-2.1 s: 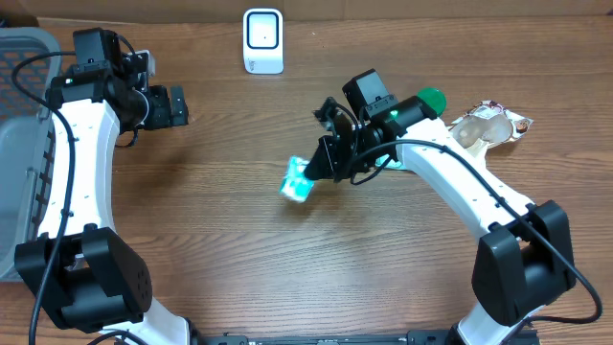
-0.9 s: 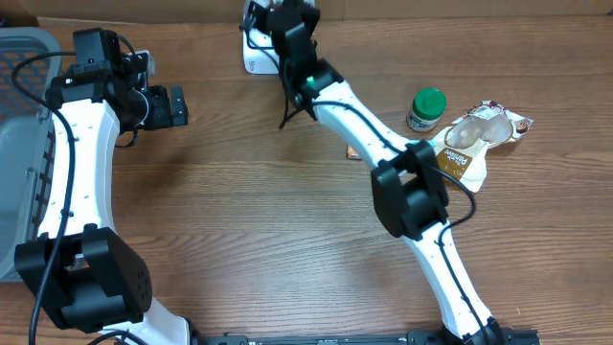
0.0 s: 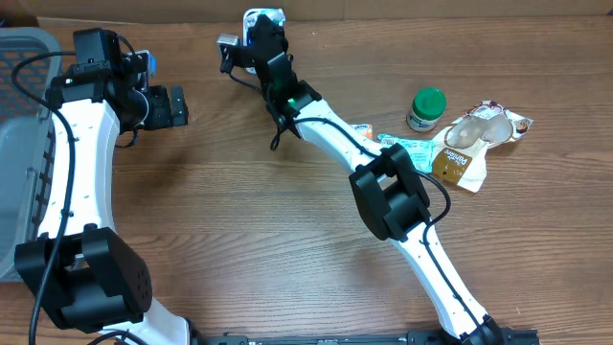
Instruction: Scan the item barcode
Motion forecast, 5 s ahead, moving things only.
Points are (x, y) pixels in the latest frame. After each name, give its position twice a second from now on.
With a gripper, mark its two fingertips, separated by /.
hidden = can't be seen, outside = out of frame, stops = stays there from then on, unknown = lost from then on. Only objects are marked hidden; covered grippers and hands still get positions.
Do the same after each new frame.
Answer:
small teal tissue packet: (265, 18) (257, 10) (252, 6) hidden (371, 91) (396, 122) (417, 146) stops
robot's right gripper: (263, 22)/(263, 22) (257, 22)/(257, 22) (279, 2)/(279, 2) (319, 20)/(319, 20) (396, 103)/(396, 103) (412, 125)/(434, 134) (421, 129)/(465, 141) (457, 191)/(515, 199) (466, 164)/(527, 167) (431, 184)/(480, 178) (421, 198)/(467, 191)

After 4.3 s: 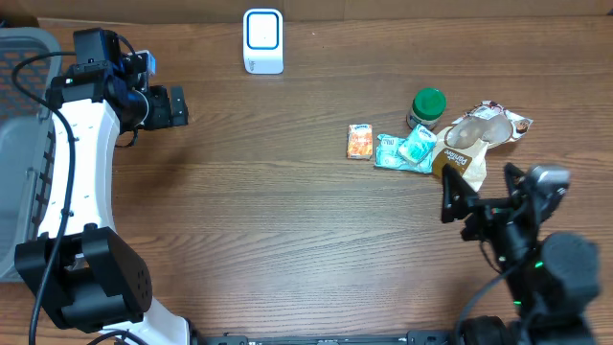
robot's left gripper: (141, 119)/(187, 111) (141, 119)/(187, 111) (141, 119)/(187, 111) (141, 119)/(187, 111) (141, 119)/(187, 111) (139, 96)/(194, 95) (167, 155)/(224, 164) (161, 147)/(221, 158) (169, 175)/(226, 186) (177, 191)/(230, 202) (180, 197)/(231, 208)
robot's right gripper: (446, 168)/(501, 165) (424, 196)/(470, 187) stops

